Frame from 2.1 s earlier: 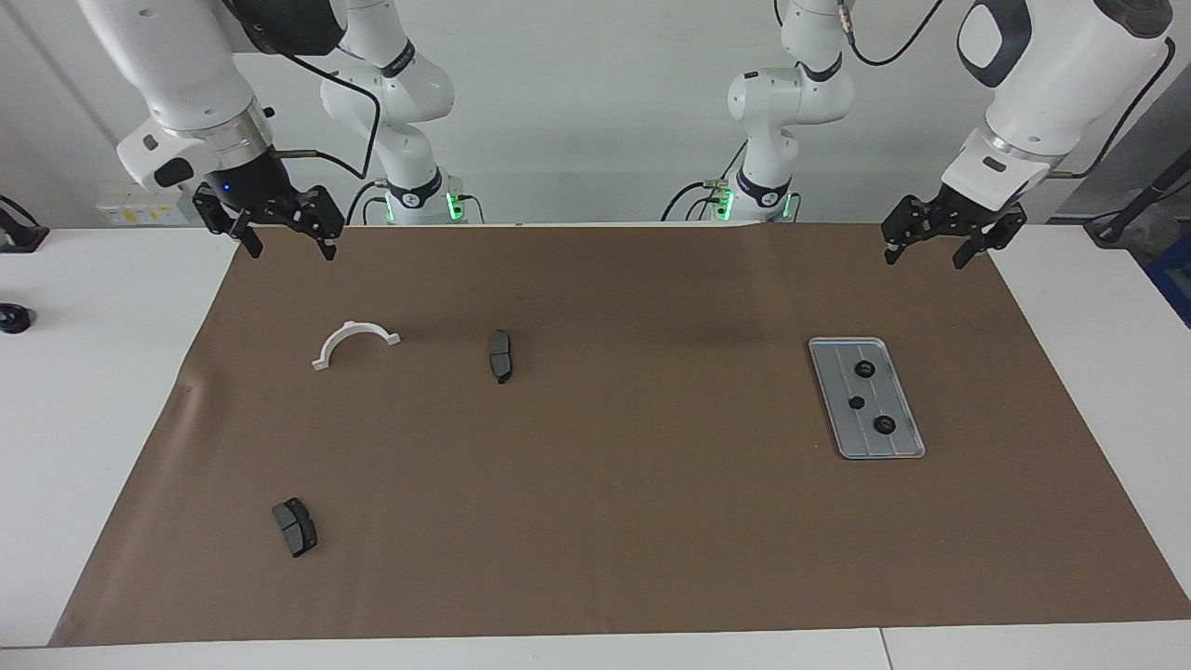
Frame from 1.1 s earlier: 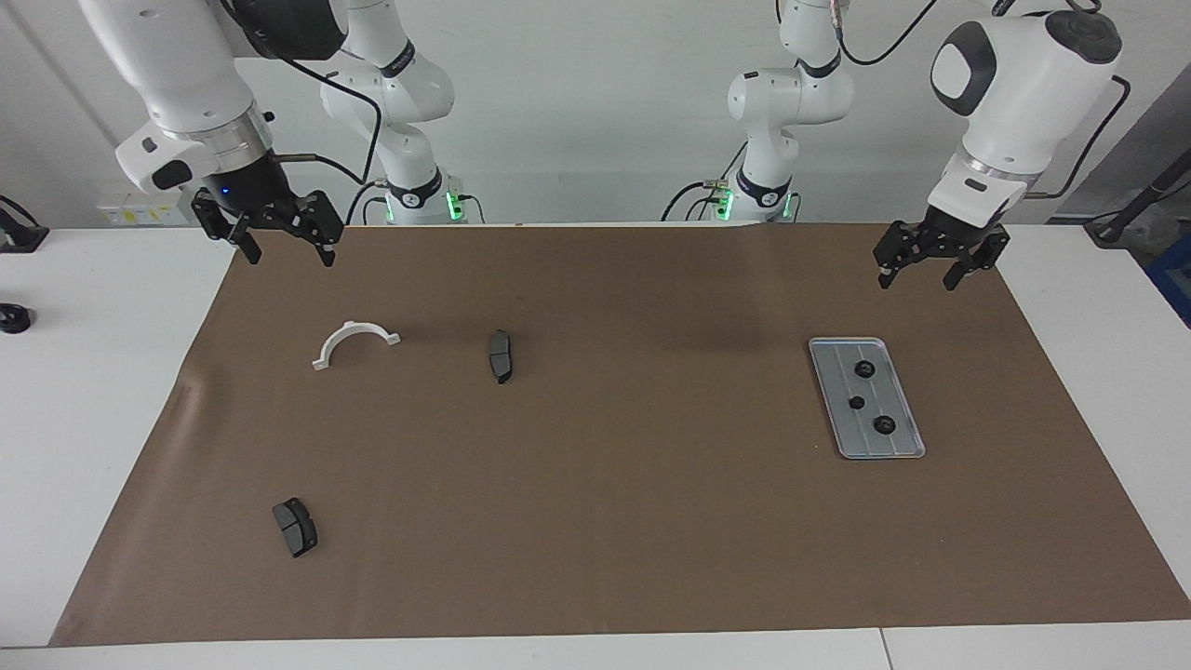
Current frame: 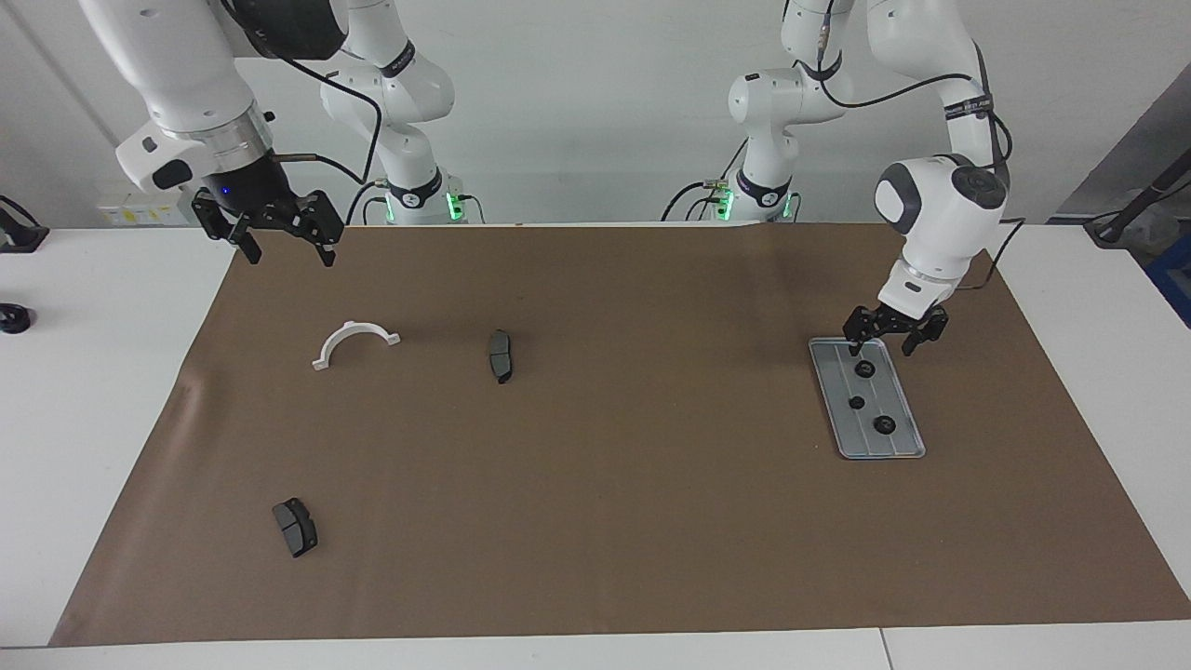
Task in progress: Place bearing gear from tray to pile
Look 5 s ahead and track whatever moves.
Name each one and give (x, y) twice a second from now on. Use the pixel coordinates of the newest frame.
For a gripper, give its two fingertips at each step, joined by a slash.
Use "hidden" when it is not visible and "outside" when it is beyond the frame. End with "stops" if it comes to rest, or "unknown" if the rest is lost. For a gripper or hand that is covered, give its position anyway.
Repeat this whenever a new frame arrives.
black bearing gear: (863, 369) (863, 369) (863, 369) (865, 369) (846, 371) (755, 384) (658, 410) (619, 430) (612, 447) stops
robot's left gripper: (856, 354)/(905, 353) (848, 365)/(896, 365) (845, 373)/(886, 373) (859, 375)/(876, 374) (850, 375)/(870, 376) (747, 387)/(767, 389) (636, 418)/(656, 419) (609, 434)/(629, 435) (598, 454)/(623, 455) (616, 447)/(671, 447) (727, 410)/(782, 411)
robot's right gripper: (257, 258)/(326, 261) (259, 259)/(327, 262) (258, 266)/(326, 268) (258, 267)/(327, 270) (260, 265)/(328, 267) (260, 263)/(328, 265) (265, 259)/(333, 262) (324, 303)/(391, 303) (381, 380)/(443, 379) (415, 415)/(475, 413) (525, 437)/(581, 432)

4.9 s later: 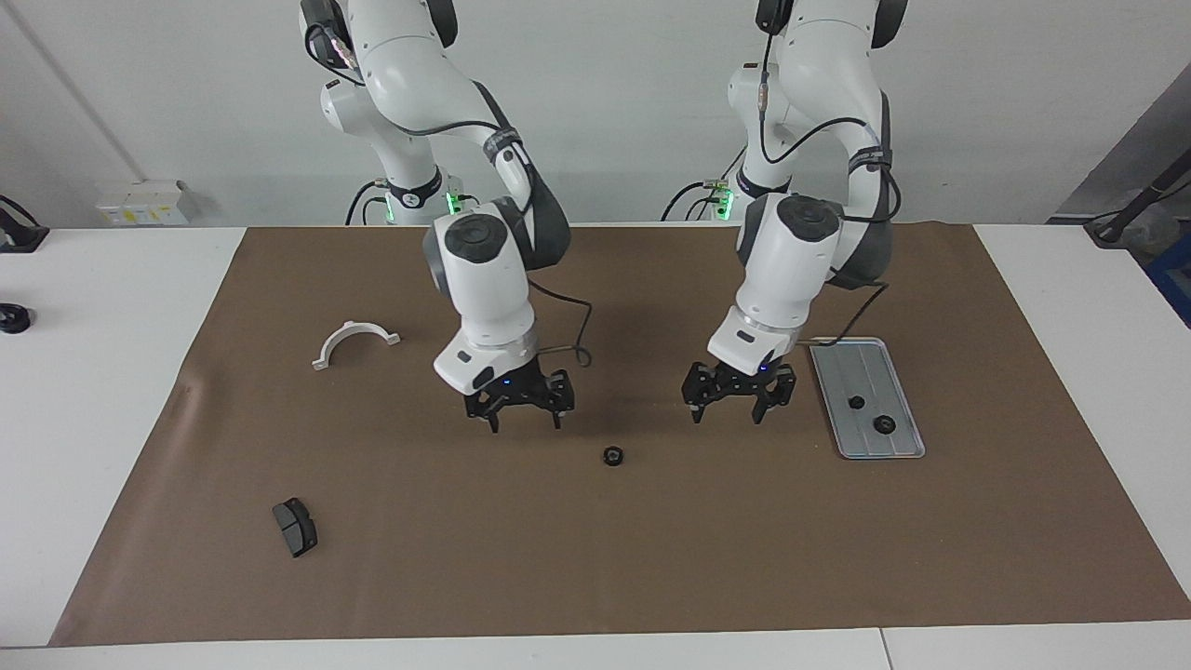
black bearing gear: (612, 456) (612, 456) (612, 456) (612, 456) (611, 456) (575, 451) (426, 426) (338, 422) stops
black bearing gear: (884, 424) (884, 424) (884, 424) (884, 424) (884, 424) (884, 424) (884, 424) (880, 423) (777, 427) (674, 435) (632, 448)
robot's left gripper: (698, 420)/(754, 420) (825, 399)/(881, 400) (874, 420)/(928, 419) (881, 430)/(930, 427) (872, 430)/(908, 428) (874, 430)/(907, 428) (880, 431)/(898, 429) (875, 428)/(894, 428) (770, 432)/(790, 432) (661, 439)/(680, 439) (622, 455)/(642, 456)
robot's right gripper: (495, 429)/(552, 425) (580, 459)/(635, 450) (578, 470)/(630, 460) (599, 461)/(633, 453) (604, 461)/(623, 456) (572, 457)/(592, 454) (398, 417)/(420, 414) (324, 424)/(345, 421) (327, 428)/(358, 425) (310, 429)/(368, 421) (370, 424)/(431, 419)

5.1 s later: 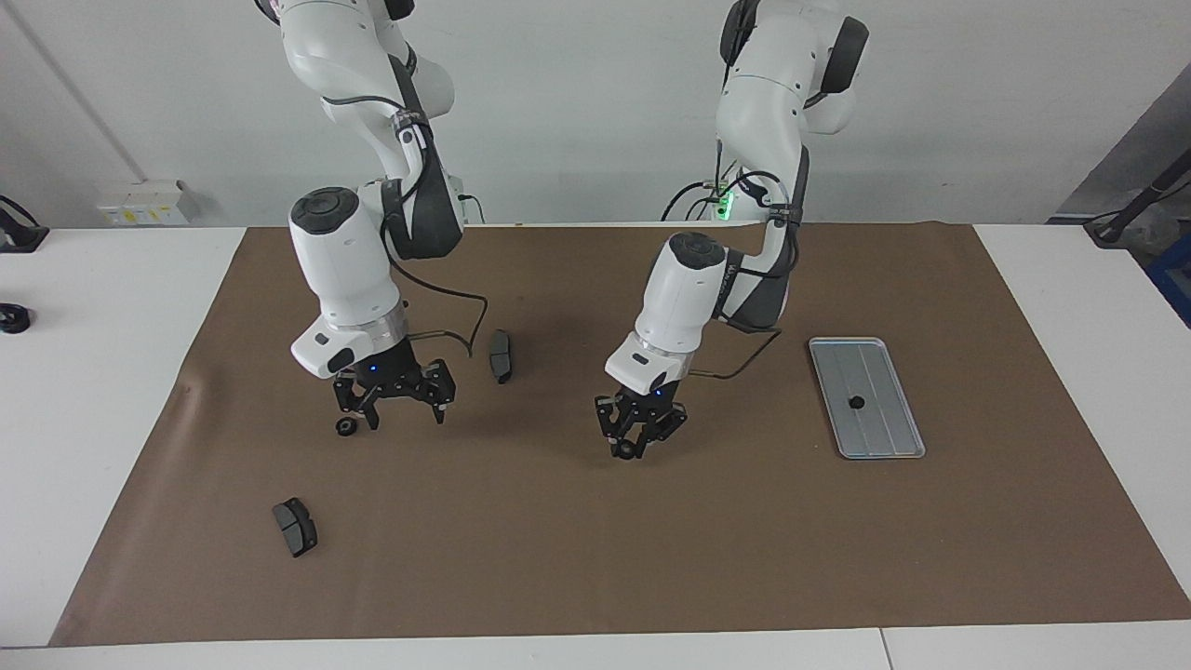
black bearing gear: (625, 450) (611, 451) (614, 456) (614, 456) (614, 456) (614, 456) (614, 456) (614, 456) (614, 456) (602, 455) (529, 442)
robot's left gripper: (616, 454)/(636, 455) (597, 447)/(626, 450) (604, 446)/(657, 449) (711, 413)/(765, 414) (817, 385)/(870, 386) (844, 395)/(895, 395) (847, 410)/(897, 409) (854, 410)/(903, 408) stops
robot's right gripper: (375, 425)/(436, 420) (374, 429)/(434, 424) (419, 428)/(478, 424) (522, 445)/(578, 440) (559, 462)/(614, 456) (568, 476)/(623, 469) (583, 476)/(637, 466) (602, 467)/(642, 458) (602, 462)/(630, 456) (606, 461)/(625, 457) (495, 445)/(517, 443)

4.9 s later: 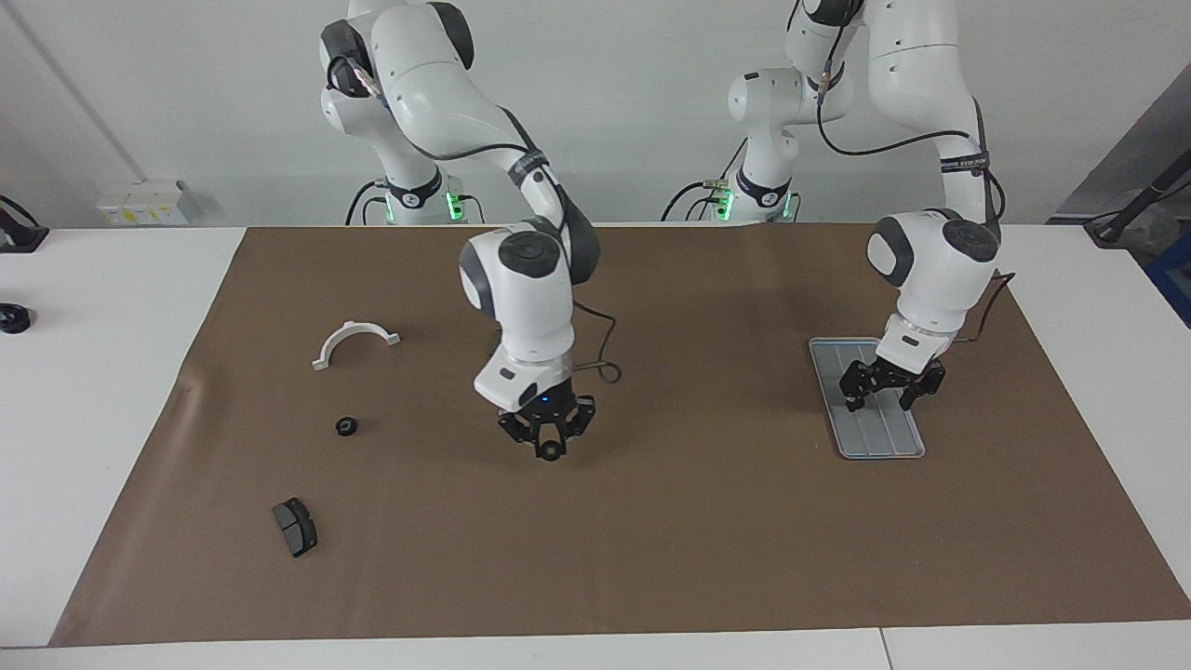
black bearing gear: (551, 450) (450, 411) (402, 393) (403, 393) (404, 393) (404, 393) (404, 393) (404, 393) hidden (404, 393) (404, 393)
small black bearing gear: (856, 402) (856, 402) (857, 402) (861, 405) (831, 415) (743, 430) (675, 449) (665, 473) (661, 480) stops
robot's left gripper: (854, 410)/(904, 408) (856, 414)/(905, 412) (847, 410)/(881, 409) (853, 401)/(865, 401) (849, 413)/(861, 414) (729, 429)/(742, 429) (659, 449)/(673, 449) (660, 471)/(673, 472) (644, 469)/(677, 470) (686, 438)/(741, 441) (803, 356)/(861, 363)
robot's right gripper: (536, 453)/(557, 451) (419, 402)/(440, 400) (393, 395)/(413, 392) (370, 393)/(424, 390) (358, 392)/(416, 390) (327, 346)/(391, 347) (316, 336)/(383, 338) (356, 400)/(419, 398) (428, 436)/(488, 430) (504, 461)/(562, 452) (612, 472)/(666, 453)

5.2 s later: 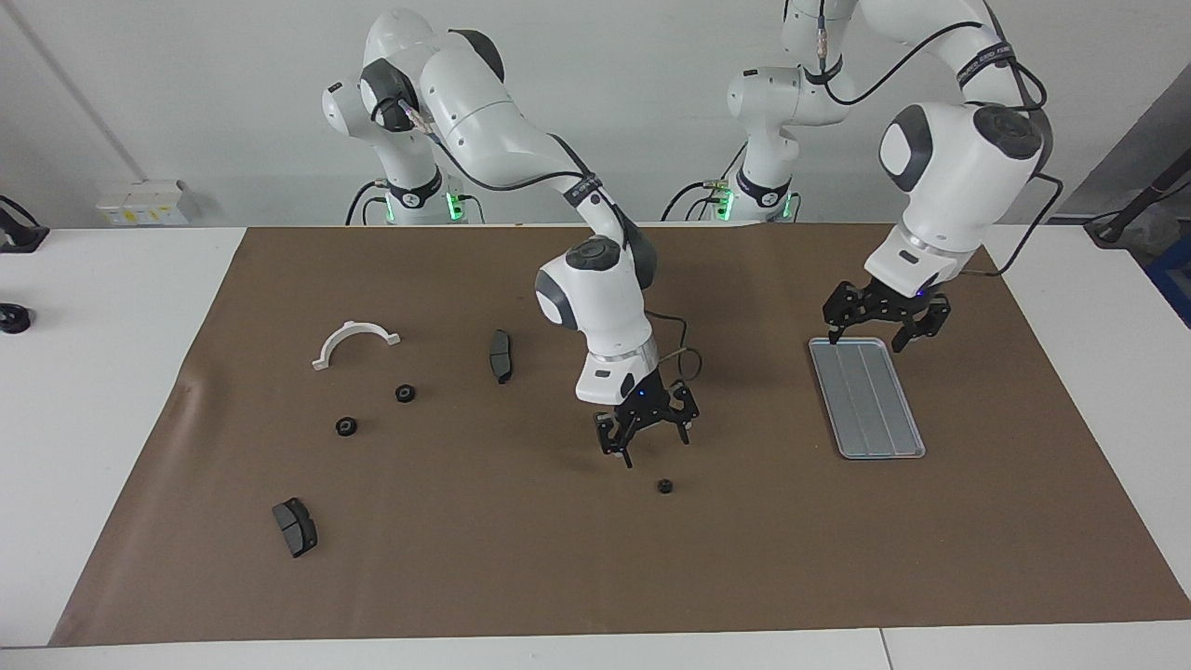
small black bearing gear: (664, 486) (664, 486) (664, 486) (664, 486) (639, 488) (478, 478) (380, 467) (391, 464) stops
robot's left gripper: (835, 341)/(894, 348) (891, 286)/(955, 293) (895, 264)/(960, 272) (897, 263)/(961, 269) (898, 254)/(963, 260) stops
robot's right gripper: (629, 465)/(681, 444) (643, 486)/(681, 467) (657, 491)/(681, 478) (663, 492)/(675, 485) (645, 495)/(659, 489) (467, 480)/(483, 477) (370, 469)/(384, 467) (381, 466)/(395, 465) (357, 467)/(406, 463) (271, 389)/(334, 390) (242, 314)/(301, 321)

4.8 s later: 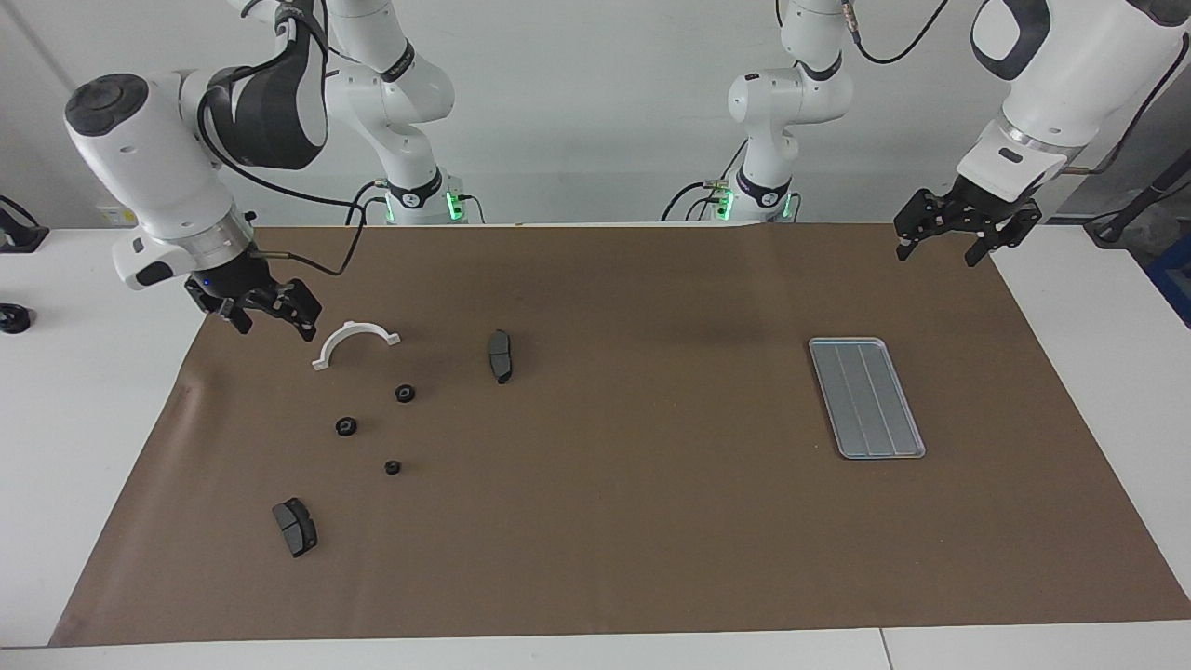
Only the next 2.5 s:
robot's right gripper: (248, 331)/(308, 338) (215, 300)/(278, 304) (200, 255)/(266, 262) (217, 259)/(285, 263) (219, 256)/(288, 261) (231, 254)/(299, 260)

